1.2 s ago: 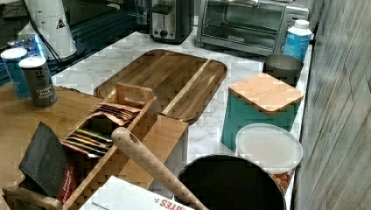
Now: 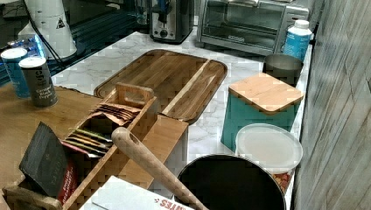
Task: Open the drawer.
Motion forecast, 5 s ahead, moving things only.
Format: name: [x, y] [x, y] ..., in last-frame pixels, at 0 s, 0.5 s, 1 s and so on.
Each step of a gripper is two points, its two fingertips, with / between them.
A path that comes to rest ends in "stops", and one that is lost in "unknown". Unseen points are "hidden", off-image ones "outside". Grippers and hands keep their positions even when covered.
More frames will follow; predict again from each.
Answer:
black robot gripper: [162, 27]/[179, 16] [152, 50]/[172, 38] [139, 63]/[163, 52] [126, 74]/[153, 64] [115, 82]/[145, 73] [109, 88]/[140, 77] [102, 93]/[135, 82] [101, 99]/[134, 88] [104, 105]/[137, 95] [106, 109]/[138, 100] [110, 105]/[138, 96]

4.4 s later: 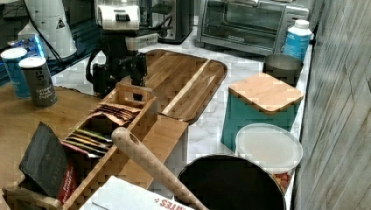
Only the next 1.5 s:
wooden drawer with black handle: [96, 138] [97, 136] [100, 131] [107, 119]
black robot gripper: [106, 110]/[139, 101] [109, 106]/[138, 97] [116, 101]/[142, 93] [127, 96]/[155, 89]

